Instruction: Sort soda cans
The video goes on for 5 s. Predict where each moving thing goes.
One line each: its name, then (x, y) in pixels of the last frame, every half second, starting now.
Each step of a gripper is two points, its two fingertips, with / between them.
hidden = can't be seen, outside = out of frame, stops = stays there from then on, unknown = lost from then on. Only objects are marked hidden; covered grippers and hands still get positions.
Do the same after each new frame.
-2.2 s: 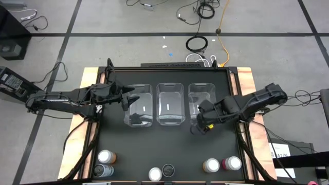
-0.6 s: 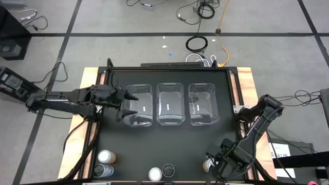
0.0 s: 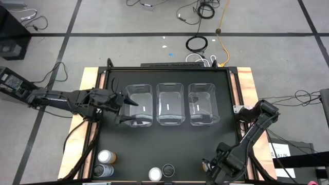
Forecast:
orange bottle with white cap: (211, 165) (211, 165) (211, 165) hidden hidden hidden hidden hidden (175, 96) stops
robot's left gripper: (139, 106)/(136, 119) (138, 109)/(135, 122) (138, 110)/(135, 123) (138, 110)/(135, 123) (138, 110)/(135, 123) (138, 110)/(135, 123) (138, 109)/(135, 122) (139, 101)/(137, 114) (138, 98)/(138, 110) stops
robot's right gripper: (210, 171)/(216, 157) (208, 171)/(214, 157) (209, 170)/(214, 161) (206, 169)/(212, 160) (198, 160)/(205, 152) (189, 141)/(197, 133) (184, 125)/(190, 116) (179, 104)/(183, 95) (176, 97)/(179, 89) (173, 96)/(177, 88) (175, 98)/(179, 91)

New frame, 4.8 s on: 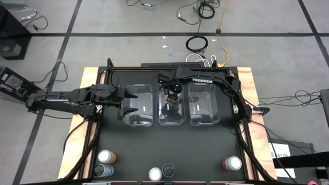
robot's left gripper: (138, 98)/(138, 109) (138, 97)/(138, 109) (138, 97)/(139, 109) (138, 97)/(139, 109) (138, 98)/(138, 110) (138, 99)/(138, 110) (138, 99)/(138, 110) (138, 99)/(138, 110) (138, 99)/(138, 110) (138, 98)/(138, 110) (139, 105)/(137, 116)
robot's right gripper: (174, 97)/(177, 90) (174, 97)/(178, 89) (173, 97)/(178, 88) (173, 93)/(179, 84) (180, 92)/(188, 83) (192, 112)/(202, 103) (205, 137)/(218, 132) (208, 140)/(221, 136) (200, 143)/(210, 135) (192, 151)/(197, 138) (200, 154)/(203, 140)

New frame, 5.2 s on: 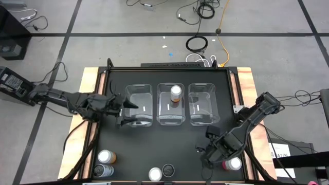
robot's left gripper: (139, 108)/(138, 120) (141, 117)/(140, 129) stops
robot's right gripper: (202, 155)/(204, 141) (212, 151)/(219, 140) (225, 159)/(234, 150) (230, 161)/(238, 153) (230, 164)/(237, 155) (229, 164)/(237, 152) (228, 170)/(235, 158) (230, 166)/(239, 154) (230, 169)/(238, 157) stops

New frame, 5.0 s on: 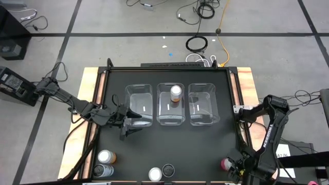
pink bottle with white cap: (230, 164) (220, 137) (209, 110) (203, 99) (205, 97) stops
robot's left gripper: (142, 117)/(142, 129) (142, 117)/(142, 129) (142, 108)/(144, 120) (143, 100)/(147, 111) stops
robot's right gripper: (230, 168)/(236, 159) (220, 148)/(226, 139) (209, 115)/(216, 108) (201, 100)/(209, 94) (202, 99)/(209, 94) (206, 93)/(213, 88) (204, 94)/(210, 88) (204, 95)/(211, 88) (204, 95)/(212, 88) (205, 94)/(212, 87) (204, 93)/(212, 86)

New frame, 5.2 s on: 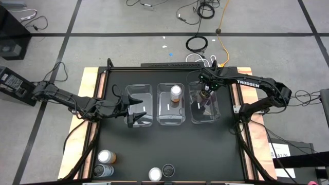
robot's left gripper: (144, 102)/(147, 113) (144, 102)/(147, 113) (144, 102)/(147, 113) (144, 102)/(147, 113) (144, 102)/(147, 113) (143, 101)/(147, 112) (142, 99)/(147, 110) (143, 101)/(146, 114) (141, 101)/(145, 112) (128, 95)/(135, 106) (115, 120)/(125, 128)
robot's right gripper: (204, 93)/(212, 86) (204, 92)/(212, 84) (203, 84)/(214, 76) (199, 98)/(208, 89) (189, 122)/(194, 113) (189, 121)/(194, 113) (189, 121)/(194, 113) (189, 122)/(194, 113) (191, 123)/(196, 111) (198, 126)/(202, 114) (201, 132)/(204, 119)

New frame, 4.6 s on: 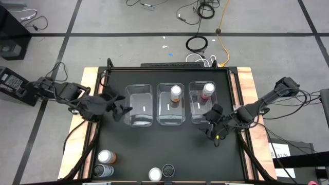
orange bottle with white cap: (107, 157) (107, 157) (107, 157) (107, 157) (107, 157) (107, 156) (107, 156) (111, 147) (120, 125) (135, 108) (152, 93)
robot's left gripper: (127, 99)/(133, 109) (113, 124)/(124, 132) (106, 136)/(117, 145) (104, 148)/(116, 155) (101, 153)/(112, 161) (103, 156)/(114, 164) (103, 156)/(112, 162) (100, 148)/(109, 154) (115, 126)/(122, 131) (133, 99)/(138, 106) (150, 83)/(153, 92)
robot's right gripper: (199, 129)/(203, 116) (201, 132)/(204, 119) (202, 136)/(204, 122) (202, 137)/(204, 123) (202, 137)/(203, 123) (202, 137)/(203, 123) (202, 137)/(203, 123) (202, 137)/(203, 123) (201, 137)/(203, 123) (199, 139)/(201, 125) (198, 138)/(200, 125)

